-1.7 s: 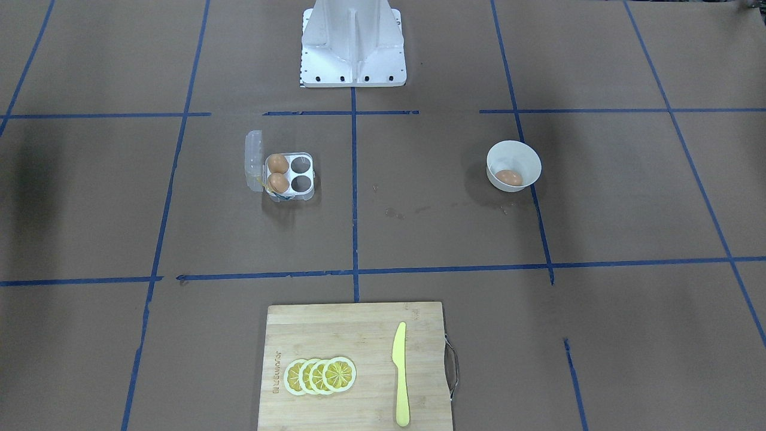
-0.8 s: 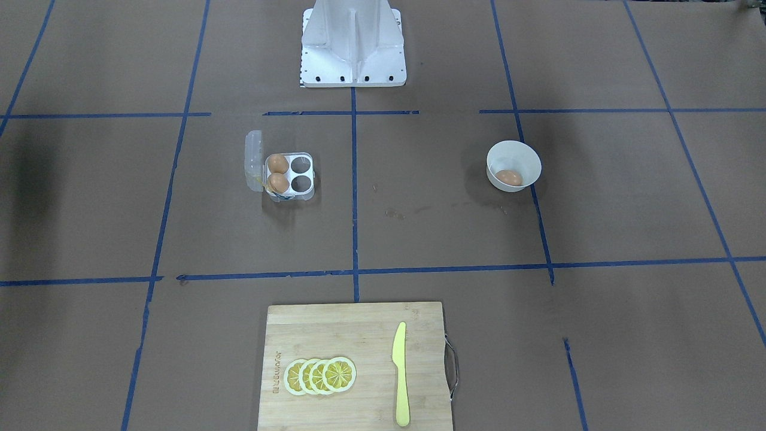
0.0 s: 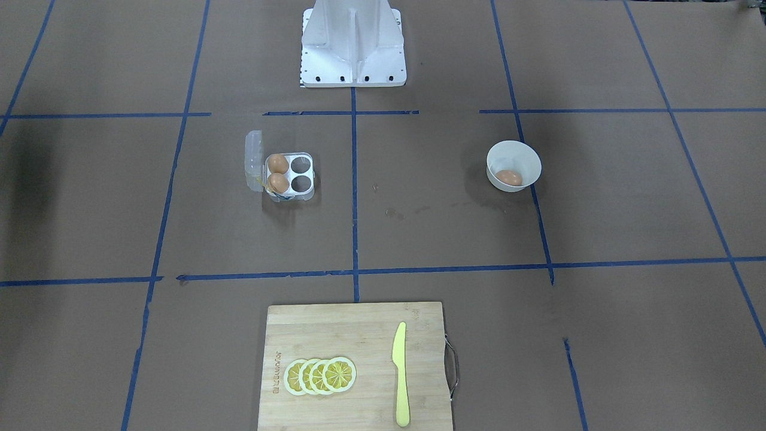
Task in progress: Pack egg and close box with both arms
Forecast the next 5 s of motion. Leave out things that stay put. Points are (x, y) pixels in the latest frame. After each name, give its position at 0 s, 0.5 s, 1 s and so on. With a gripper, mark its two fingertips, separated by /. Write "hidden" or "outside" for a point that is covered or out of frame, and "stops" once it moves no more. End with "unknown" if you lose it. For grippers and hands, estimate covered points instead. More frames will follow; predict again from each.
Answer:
robot's left gripper: outside outside outside (738, 164)/(698, 160) (613, 165)/(579, 174) (547, 160)/(521, 176) (527, 162)/(507, 177) (523, 163)/(506, 177) (521, 165)/(503, 178) (520, 166)/(503, 179) (519, 172)/(503, 184)

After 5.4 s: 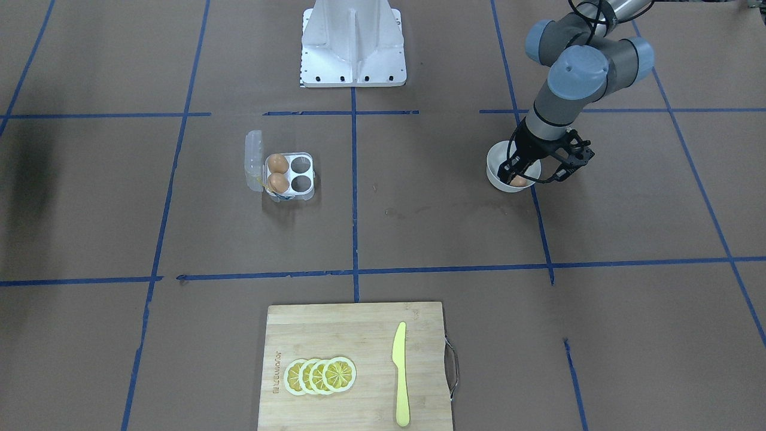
brown egg: (517, 180) (516, 177) (493, 169) (432, 162) (378, 155) (327, 148) (310, 152) (304, 160) stops
robot's left gripper: (518, 174)/(504, 184) (517, 172)/(503, 182) (507, 162)/(492, 172) (448, 157)/(430, 167) (368, 143)/(348, 148) (328, 139)/(307, 142) (316, 150)/(295, 151) (311, 158)/(290, 158) (307, 156)/(286, 156) (307, 155)/(286, 156) (315, 153)/(279, 153)

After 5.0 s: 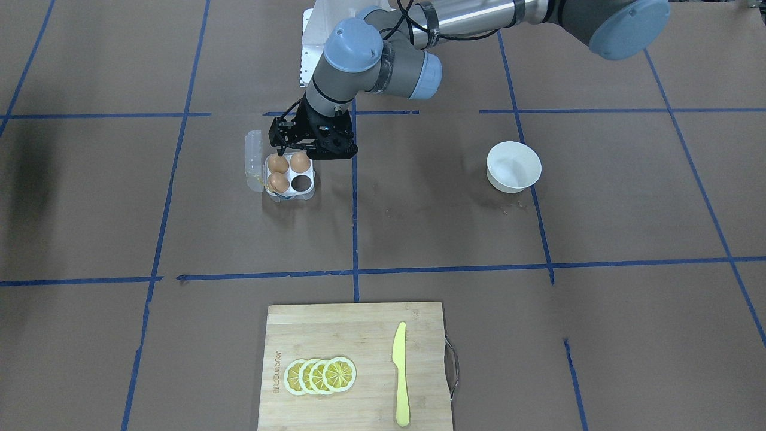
robot's left gripper: (313, 154)/(281, 154) (321, 154)/(280, 153) (394, 159)/(352, 154) (529, 188)/(483, 179) (624, 200)/(575, 188) (646, 202)/(596, 188) (652, 202)/(602, 189) (730, 199)/(675, 185) outside/(761, 184) outside outside
robot's right gripper: outside outside (23, 219)/outside (160, 190)/(124, 195) (210, 174)/(207, 174) (269, 163)/(269, 163) (269, 164)/(269, 164) (126, 218)/(125, 218) outside outside outside

